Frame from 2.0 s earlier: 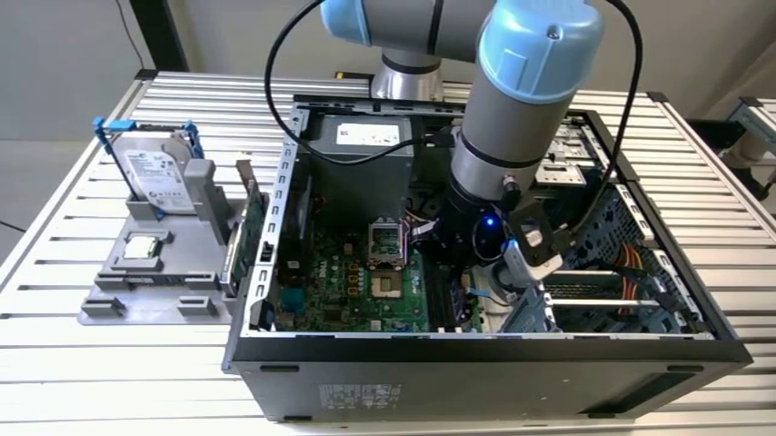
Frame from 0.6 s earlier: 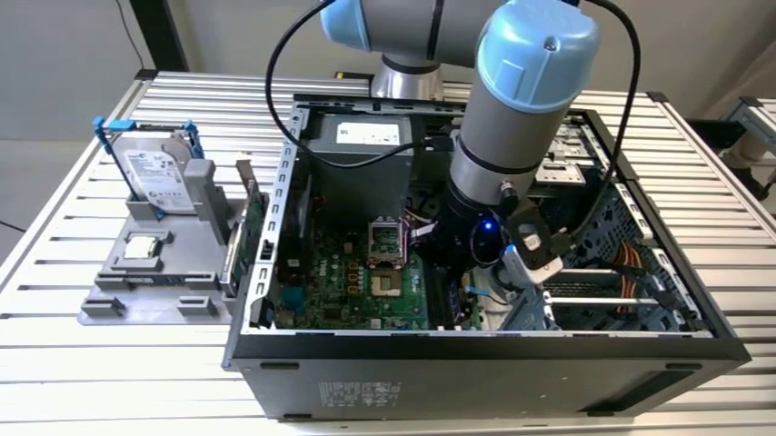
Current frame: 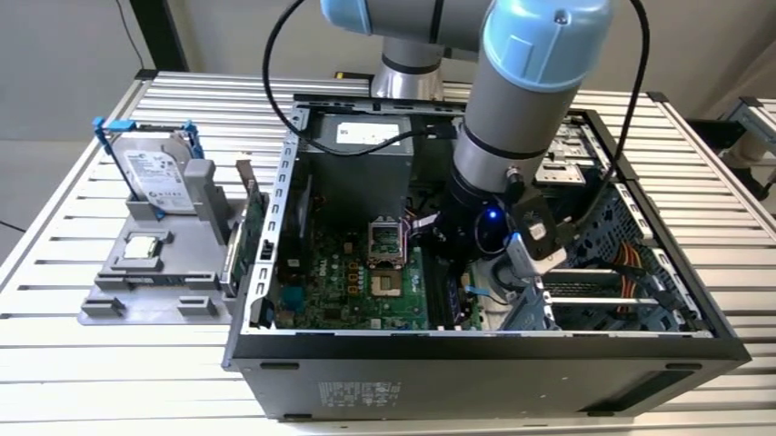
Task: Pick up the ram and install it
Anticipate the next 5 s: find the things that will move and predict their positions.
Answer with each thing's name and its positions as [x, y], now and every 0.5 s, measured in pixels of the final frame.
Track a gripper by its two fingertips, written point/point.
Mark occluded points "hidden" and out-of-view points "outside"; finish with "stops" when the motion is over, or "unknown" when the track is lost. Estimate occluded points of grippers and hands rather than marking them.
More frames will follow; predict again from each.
gripper: [488, 265]/[422, 264] [493, 254]/[424, 253] [457, 259]/[457, 259] stops

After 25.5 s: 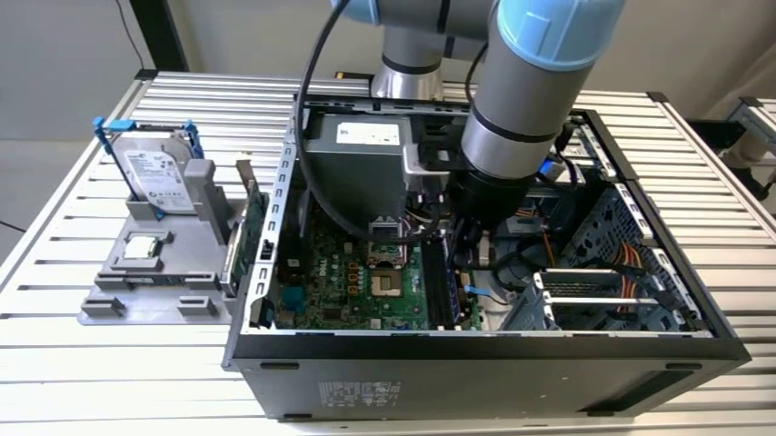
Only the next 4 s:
gripper: [455, 265]/[455, 265] [454, 268]/[454, 268] [453, 272]/[453, 272] [454, 269]/[454, 269] [457, 259]/[457, 259] [461, 248]/[461, 248] [465, 236]/[465, 236] [468, 229]/[468, 229] [468, 229]/[468, 229]

